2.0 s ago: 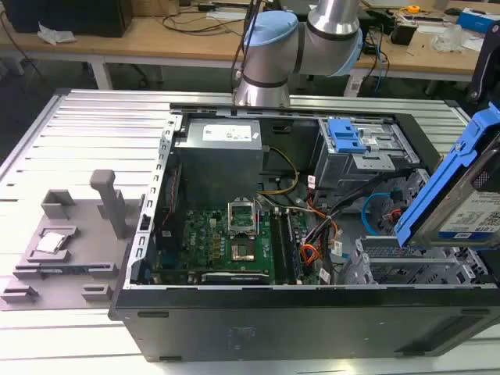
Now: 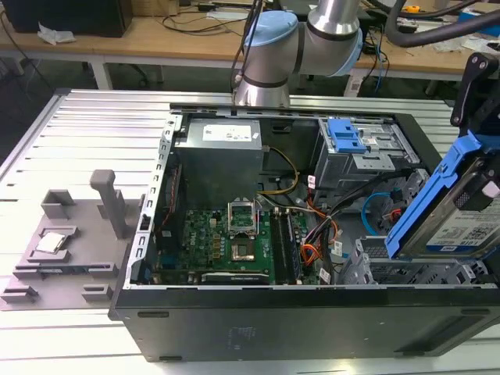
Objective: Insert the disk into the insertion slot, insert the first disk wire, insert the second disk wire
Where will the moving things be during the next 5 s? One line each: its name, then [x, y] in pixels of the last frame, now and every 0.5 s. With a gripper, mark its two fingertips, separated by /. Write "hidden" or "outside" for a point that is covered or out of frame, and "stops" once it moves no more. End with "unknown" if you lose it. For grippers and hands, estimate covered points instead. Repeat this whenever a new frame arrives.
hard disk in blue caddy: [474, 202] [470, 206] [464, 208] [456, 206] [445, 200] [440, 199] [438, 203] [435, 208] [433, 211] [432, 213] [431, 215]
gripper: [457, 176]/[472, 196] [453, 180]/[468, 201] [450, 184]/[464, 204] [438, 182]/[451, 202] [429, 176]/[442, 196] [427, 176]/[439, 195] [425, 181]/[437, 200] [422, 185]/[433, 204] [420, 188]/[431, 206] [419, 190]/[430, 208] [417, 192]/[428, 211]

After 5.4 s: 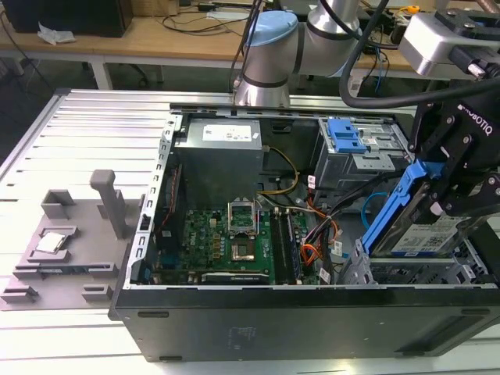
hard disk in blue caddy: [430, 216] [422, 228] [414, 241] [405, 253] [397, 265] [394, 270] stops
gripper: [417, 193]/[428, 211] [417, 193]/[428, 211] [415, 190]/[430, 214] [415, 190]/[429, 214] [419, 198]/[424, 206] [422, 202]/[422, 203] [422, 202]/[422, 203] [429, 201]/[429, 201] [436, 205]/[436, 206] [433, 212]/[433, 212] [432, 214]/[432, 214]

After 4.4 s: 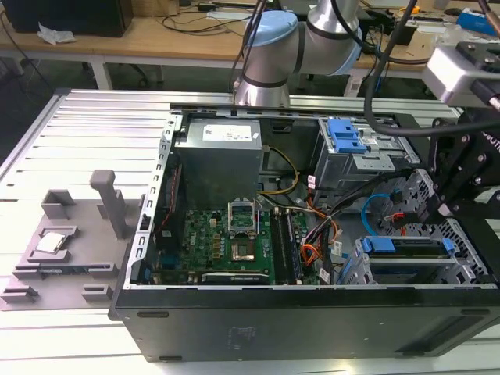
gripper: [433, 211]/[434, 211] [432, 214]/[432, 214] [432, 214]/[432, 214] [432, 214]/[432, 214] [431, 213]/[432, 215] [428, 207]/[436, 221] [423, 200]/[431, 213] [415, 198]/[423, 211] [414, 201]/[421, 214] [413, 204]/[420, 217] [416, 209]/[418, 214]

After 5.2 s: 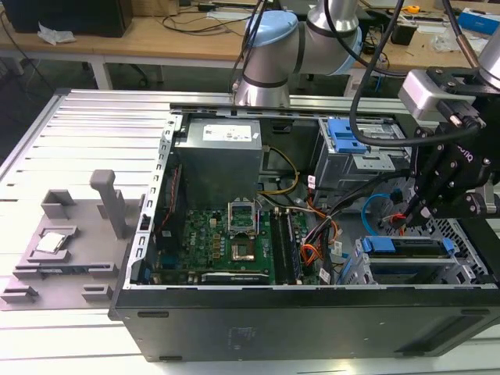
black power connector with red and orange wires: [407, 219] [407, 219] [414, 220] [421, 224] [423, 228] [421, 229] [419, 230] stops
gripper: [416, 210]/[418, 214] [416, 210]/[419, 214] [424, 210]/[426, 214] [431, 215]/[434, 219] [434, 223]/[437, 227] [433, 225]/[436, 230] [431, 224]/[433, 229] stops

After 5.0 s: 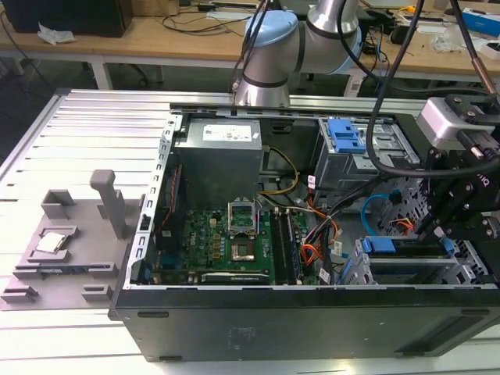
gripper: [428, 226]/[430, 230] [427, 225]/[430, 229] [427, 226]/[429, 230] [427, 227]/[429, 231] [428, 227]/[430, 232] [427, 228]/[429, 233] [427, 229]/[429, 233] [427, 224]/[432, 234] [436, 213]/[442, 222] [442, 205]/[448, 214] [447, 199]/[452, 206]

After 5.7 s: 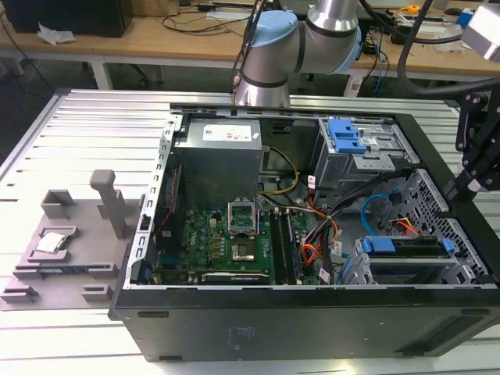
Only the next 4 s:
gripper: [457, 191]/[458, 191] [457, 191]/[458, 191] [457, 191]/[458, 191] [455, 191]/[456, 191] [455, 190]/[456, 192] [451, 184]/[460, 198] [449, 184]/[459, 198] [445, 184]/[454, 197] [436, 178]/[444, 191]

